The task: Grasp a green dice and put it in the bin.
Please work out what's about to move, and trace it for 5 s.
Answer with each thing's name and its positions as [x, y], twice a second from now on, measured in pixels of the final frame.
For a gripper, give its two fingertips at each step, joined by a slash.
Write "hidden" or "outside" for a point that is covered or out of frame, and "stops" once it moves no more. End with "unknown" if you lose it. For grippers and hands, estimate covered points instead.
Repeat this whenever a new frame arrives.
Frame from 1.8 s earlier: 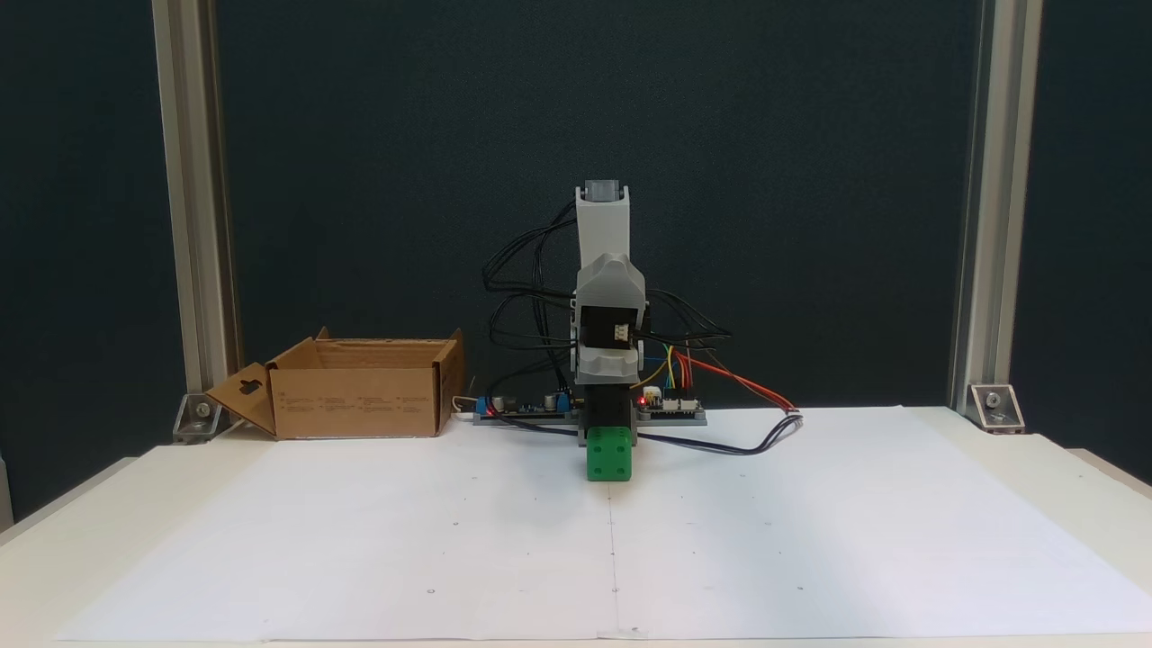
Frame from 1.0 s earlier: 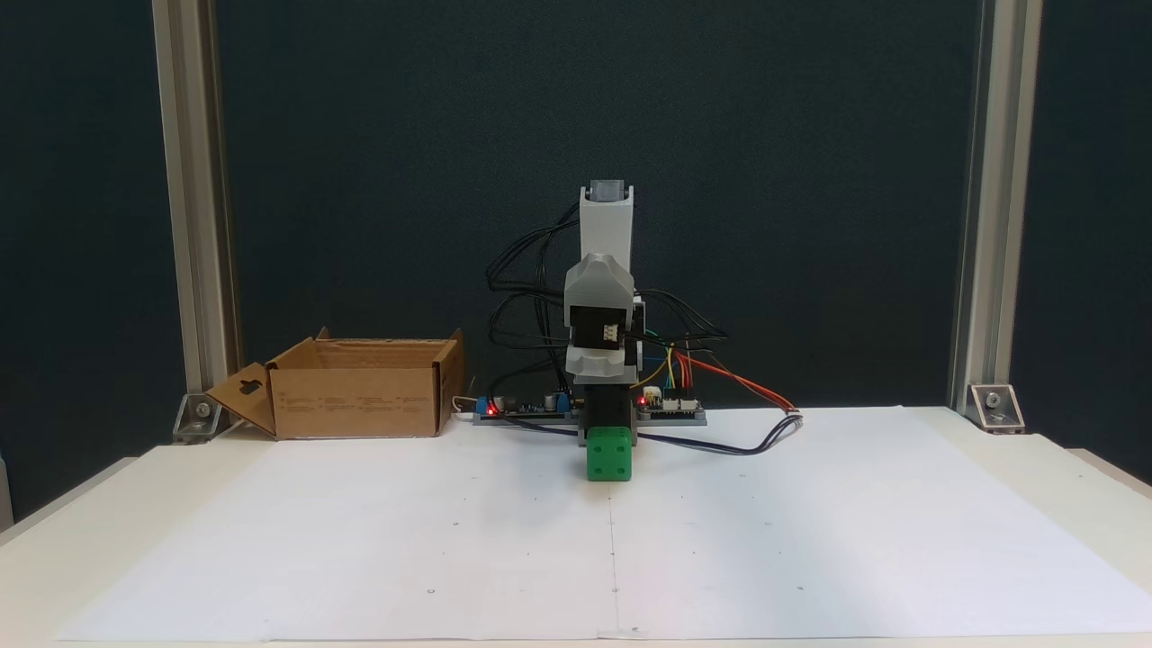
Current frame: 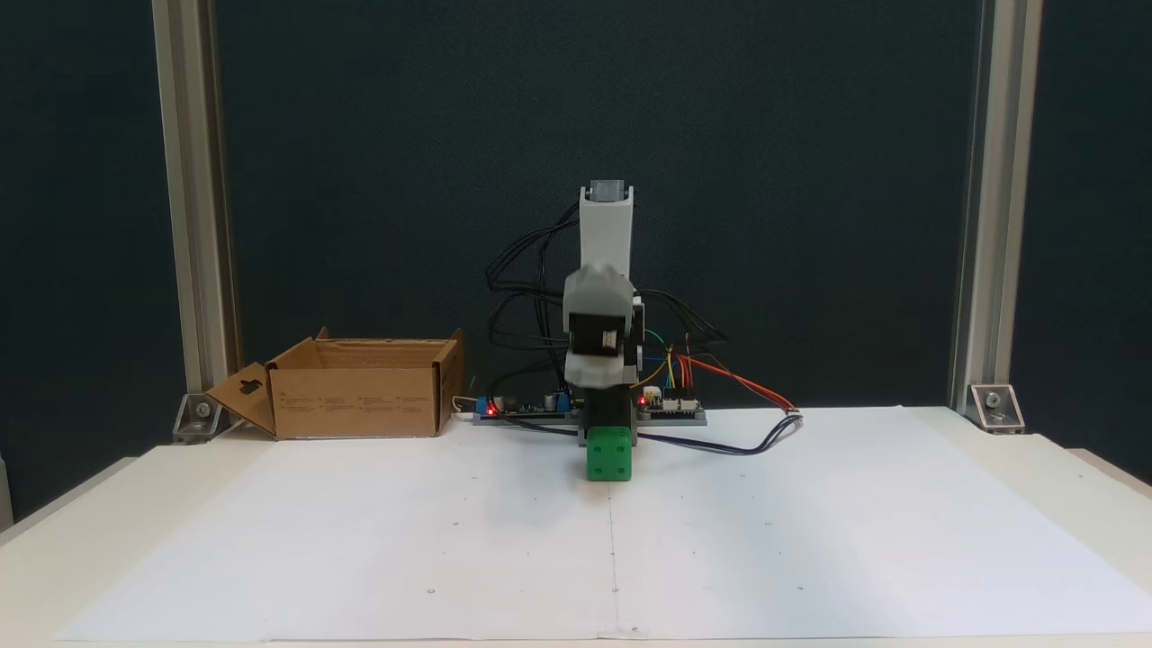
robot gripper: [596, 268]/[596, 374] [594, 281]/[596, 364] [592, 293]/[596, 355] [592, 327]/[597, 359] [593, 367]/[598, 371] [594, 420]/[600, 412] [596, 439]/[603, 428] [598, 448]/[604, 436] [602, 459]/[606, 445] [605, 469]/[607, 452] [604, 475]/[606, 455]

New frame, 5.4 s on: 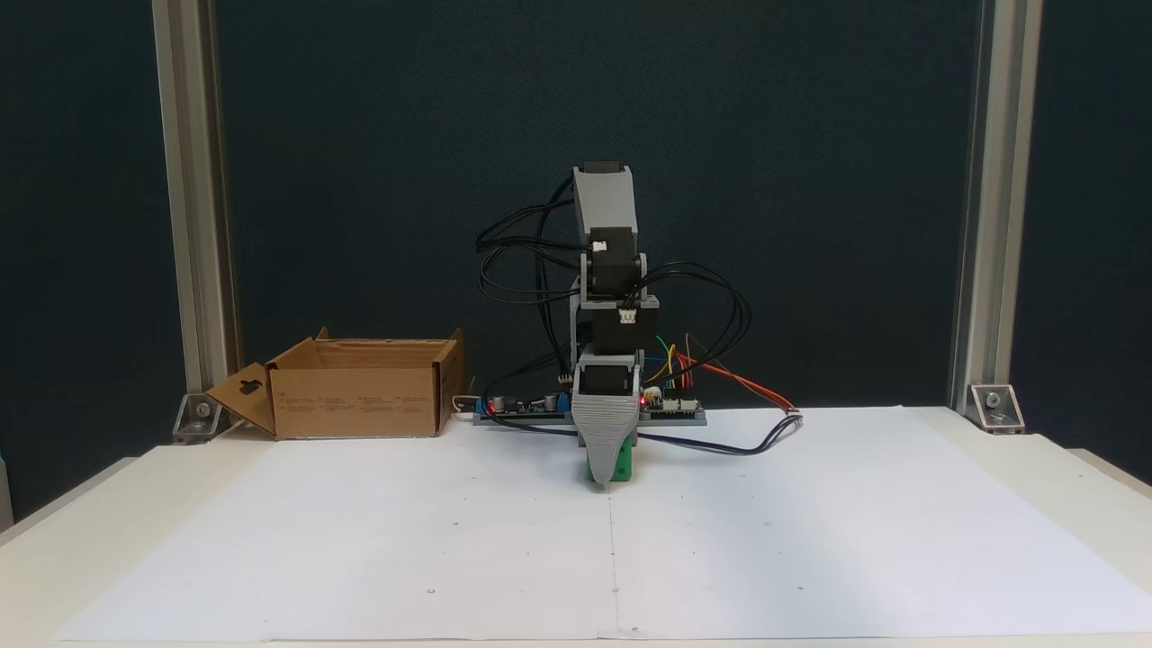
green dice: [608, 454] [608, 455] [609, 443] [612, 412] [599, 328] [462, 306] [384, 302] [369, 324] hidden hidden hidden
robot gripper: [601, 482]/[605, 459] [599, 484]/[604, 465] [598, 471]/[604, 456] [599, 437]/[607, 427] [585, 351]/[596, 349] [424, 316]/[478, 328] [350, 307]/[406, 322] [332, 319]/[393, 334] [320, 284]/[390, 317] [308, 248]/[387, 301] [545, 195]/[563, 283]

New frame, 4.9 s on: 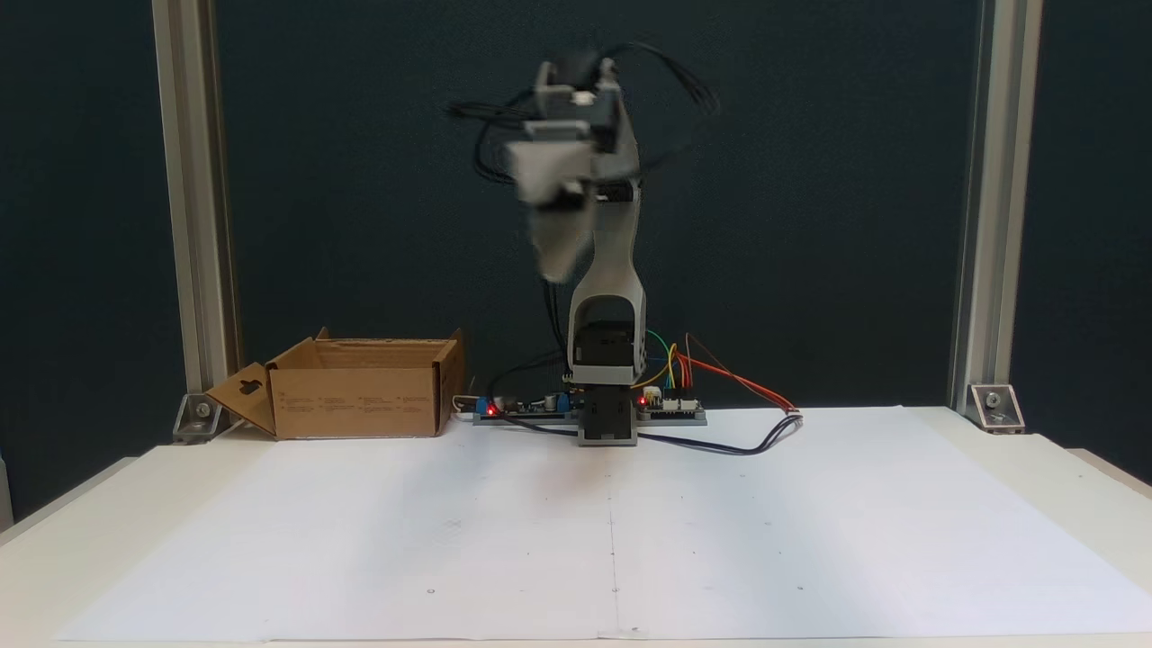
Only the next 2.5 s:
robot gripper: [533, 194]/[554, 277] [596, 196]/[598, 304] [603, 234]/[603, 351] [601, 288]/[601, 400] [597, 271]/[597, 379] [593, 265]/[594, 372]

